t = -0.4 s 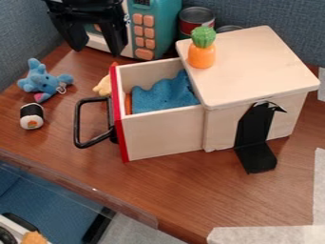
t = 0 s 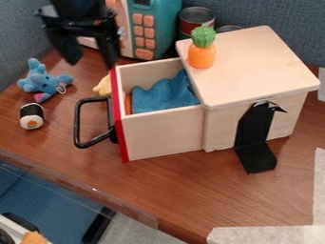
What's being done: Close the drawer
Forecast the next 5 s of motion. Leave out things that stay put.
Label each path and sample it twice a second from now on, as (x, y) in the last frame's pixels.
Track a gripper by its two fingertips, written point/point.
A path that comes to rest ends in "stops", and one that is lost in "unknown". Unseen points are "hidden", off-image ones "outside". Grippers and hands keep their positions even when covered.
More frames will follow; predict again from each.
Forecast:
wooden drawer with red front: (154, 110) (154, 110) (154, 110) (154, 110) (152, 111) (150, 112) (148, 113) (159, 110) (171, 107) (197, 104) (220, 100)
black robot gripper: (73, 64)/(111, 69) (65, 87)/(103, 89) (57, 110)/(96, 109) (50, 132)/(89, 129) (53, 138)/(84, 135) (60, 139)/(79, 136) (67, 140)/(74, 138) (79, 140)/(87, 138) (92, 140)/(100, 138) (118, 134)/(125, 132) (142, 128)/(150, 126)

